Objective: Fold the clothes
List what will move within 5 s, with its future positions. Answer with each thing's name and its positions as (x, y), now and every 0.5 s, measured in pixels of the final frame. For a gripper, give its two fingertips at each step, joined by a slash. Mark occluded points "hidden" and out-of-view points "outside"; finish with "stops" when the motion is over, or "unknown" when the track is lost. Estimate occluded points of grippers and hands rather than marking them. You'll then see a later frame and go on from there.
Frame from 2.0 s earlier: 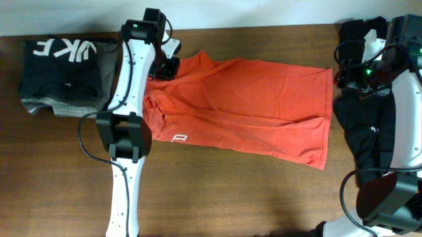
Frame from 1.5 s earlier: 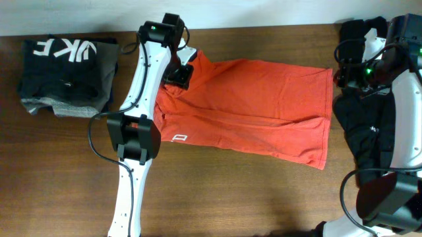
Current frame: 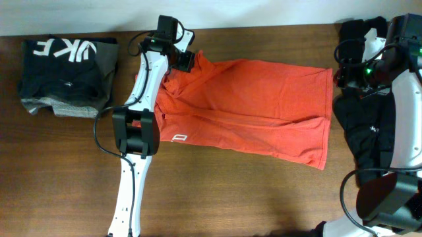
red t-shirt: (241, 107) (240, 104) (240, 103) (240, 103) (240, 103) (240, 103) (238, 101) (236, 97) (238, 93) (235, 101) (231, 109)
robot's left gripper: (180, 59)/(194, 63) (187, 57)/(187, 57) (183, 40)/(183, 40) (182, 46)/(182, 46) (179, 45)/(179, 45) (178, 45)/(178, 45) (175, 43)/(175, 43) (165, 36)/(165, 36) (156, 37)/(156, 37) (153, 54)/(153, 54) (156, 59)/(156, 59)
robot's right gripper: (334, 78)/(358, 83) (334, 77)/(358, 82) (335, 73)/(357, 77) (324, 69)/(343, 72) (321, 73)/(338, 75) (319, 74)/(332, 76) (319, 70)/(323, 71) (330, 56)/(330, 56) (345, 57)/(345, 57) (345, 62)/(345, 62) (341, 97)/(341, 97)

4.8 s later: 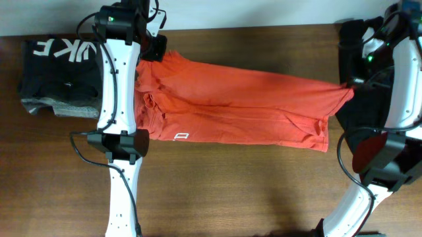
red t-shirt: (231, 105) (231, 115) (232, 121) (226, 122) (222, 121) (219, 120) (221, 119) (230, 117) (219, 116) (213, 116) (210, 117)
robot's left gripper: (154, 54)/(154, 54) (159, 74)/(159, 74) (159, 97)/(161, 98) (150, 97)/(168, 102) (136, 62)/(159, 67) (123, 52)/(147, 56) (115, 47)/(140, 50) (97, 32)/(127, 35) (97, 35)/(127, 38) (97, 37)/(128, 40) (100, 40)/(131, 43)
robot's right gripper: (347, 87)/(347, 87) (339, 103)/(340, 103) (336, 111)/(339, 112) (326, 113)/(340, 117) (316, 131)/(331, 136) (310, 137)/(326, 142) (319, 129)/(319, 129) (334, 109)/(335, 109) (277, 100)/(278, 100) (237, 112)/(239, 111) (232, 118)/(243, 116)

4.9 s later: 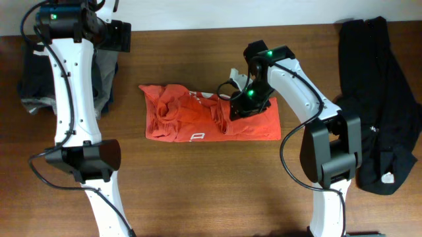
robot's left gripper: (98, 38)/(128, 41) (121, 69)/(147, 71) (143, 95)/(161, 102) (159, 103)/(169, 106) (182, 111)/(182, 111) (165, 116)/(165, 116) (155, 104)/(168, 106) (130, 99)/(148, 100) (143, 112)/(161, 113) (152, 113)/(161, 113) (162, 114)/(162, 114)
robot's right gripper: (231, 119)/(242, 116) (253, 93)/(271, 90) (266, 92)/(285, 89) (268, 92)/(284, 89) (268, 91)/(283, 89) stops

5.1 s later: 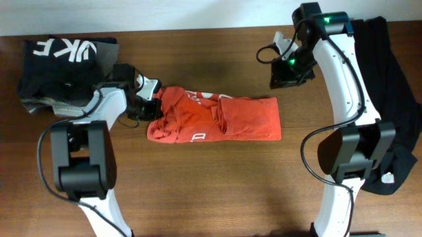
red t-shirt: (212, 117) (205, 117) (193, 114) (181, 108) (177, 105) (181, 107) (193, 111) (195, 112) (198, 112) stops
robot's left gripper: (160, 116)/(160, 116) (151, 110)/(151, 110) (140, 102)/(141, 102) (134, 88)/(135, 88) (145, 81)/(145, 81) (156, 79)/(156, 79) (182, 80)/(182, 80) (189, 82)/(189, 82) (210, 100)/(212, 102) (224, 91)/(237, 102) (186, 27)/(209, 35)
robot's right gripper: (272, 86)/(276, 85) (260, 107)/(260, 107) (257, 113)/(257, 113) (249, 110)/(249, 110) (240, 113)/(240, 113) (220, 111)/(220, 111) (221, 116)/(221, 116) (249, 61)/(249, 61) (288, 47)/(288, 47) (297, 46)/(298, 46) (277, 66)/(283, 69)

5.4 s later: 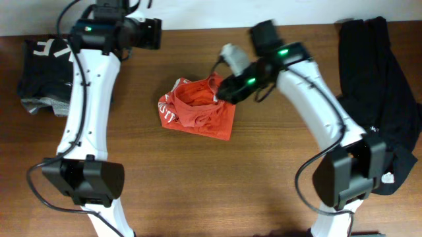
red t-shirt: (198, 108) (198, 108) (198, 109) (198, 109) (199, 109) (200, 111) (201, 113) (202, 113) (203, 113) (206, 112) (213, 108)
robot's left gripper: (133, 28)/(157, 32) (119, 30)/(144, 32) stops
robot's right gripper: (214, 98)/(227, 87) (192, 112)/(200, 97) (196, 117)/(201, 107) (206, 121)/(206, 121) (225, 131)/(225, 131) (228, 137)/(228, 137) (207, 101)/(218, 96) (216, 100)/(229, 98) (217, 88)/(230, 87) (220, 92)/(227, 91) (244, 87)/(244, 87)

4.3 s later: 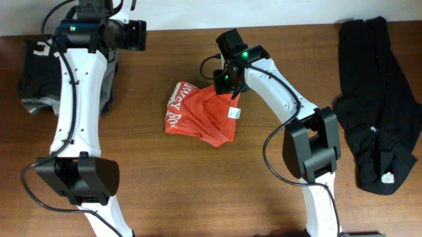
red t-shirt: (203, 113) (211, 110) (218, 106) (221, 105) (221, 105) (220, 105) (220, 104) (219, 104) (203, 84) (182, 42) (124, 36)
robot's left gripper: (120, 32)/(144, 35) (120, 32)/(144, 35) (120, 32)/(144, 35) (163, 41)/(185, 49) (235, 91)/(251, 107) (244, 106)/(257, 123) (240, 106)/(253, 121) (242, 111)/(242, 112) (220, 93)/(221, 94) (172, 31)/(175, 32) (132, 5)/(134, 7)
robot's right gripper: (217, 89)/(230, 87) (229, 92)/(229, 92) (246, 87)/(259, 89) (276, 50)/(298, 55) (321, 48)/(343, 60) (329, 51)/(352, 63) (328, 52)/(353, 64) stops

